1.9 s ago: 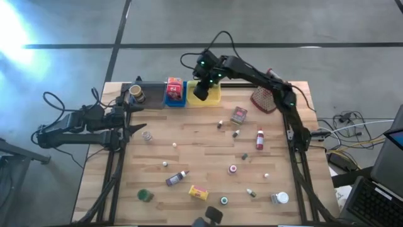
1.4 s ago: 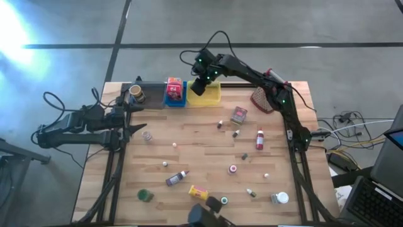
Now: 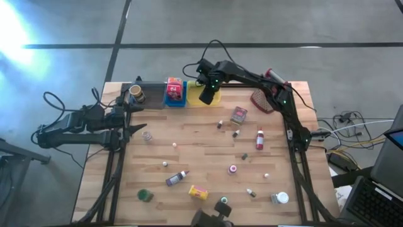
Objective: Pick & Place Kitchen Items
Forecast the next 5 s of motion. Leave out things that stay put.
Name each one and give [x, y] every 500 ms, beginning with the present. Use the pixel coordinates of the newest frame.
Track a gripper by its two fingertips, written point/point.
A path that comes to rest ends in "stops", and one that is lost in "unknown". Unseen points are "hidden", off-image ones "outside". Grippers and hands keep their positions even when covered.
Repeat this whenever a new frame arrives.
robot's right gripper: [207, 94]/[208, 92] [197, 110]/[198, 108] [195, 124]/[196, 122] [197, 130]/[198, 127] stops

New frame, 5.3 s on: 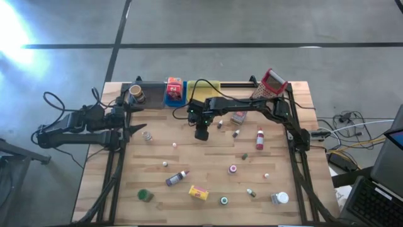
robot's right gripper: [197, 130]/[197, 128] [203, 114]/[204, 112] [211, 88]/[212, 87] [213, 82]/[214, 81] [213, 81]/[214, 80] [215, 83]/[216, 82] [215, 85]/[216, 84] [213, 89]/[214, 87] [213, 97]/[214, 96] [214, 97]/[214, 96] [212, 91]/[213, 90]

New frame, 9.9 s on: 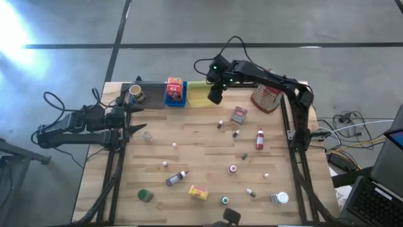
robot's right gripper: [210, 92]/[213, 88] [217, 107]/[217, 104] [234, 131]/[235, 128] [253, 147]/[255, 142] [265, 165]/[268, 161] [265, 173]/[268, 170] [267, 175]/[271, 172] [265, 175]/[269, 172] stops

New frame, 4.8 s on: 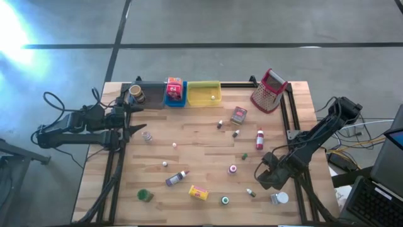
robot's right gripper: [266, 177]/[269, 174] [267, 177]/[268, 175] [266, 175]/[267, 174] [260, 166]/[261, 164] [249, 144]/[250, 142] [230, 116]/[231, 114] [218, 96]/[219, 94] [216, 93]/[216, 91] stops

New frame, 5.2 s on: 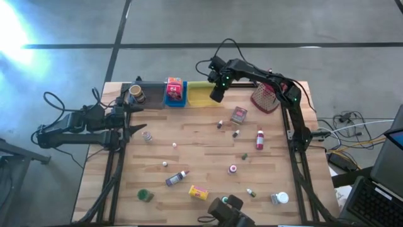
robot's right gripper: [216, 93]/[217, 92] [215, 95]/[216, 93] [217, 96]/[218, 95] [213, 89]/[214, 88] [207, 88]/[208, 87] [217, 87]/[217, 85] [217, 90]/[218, 89] [218, 96]/[219, 94] stops

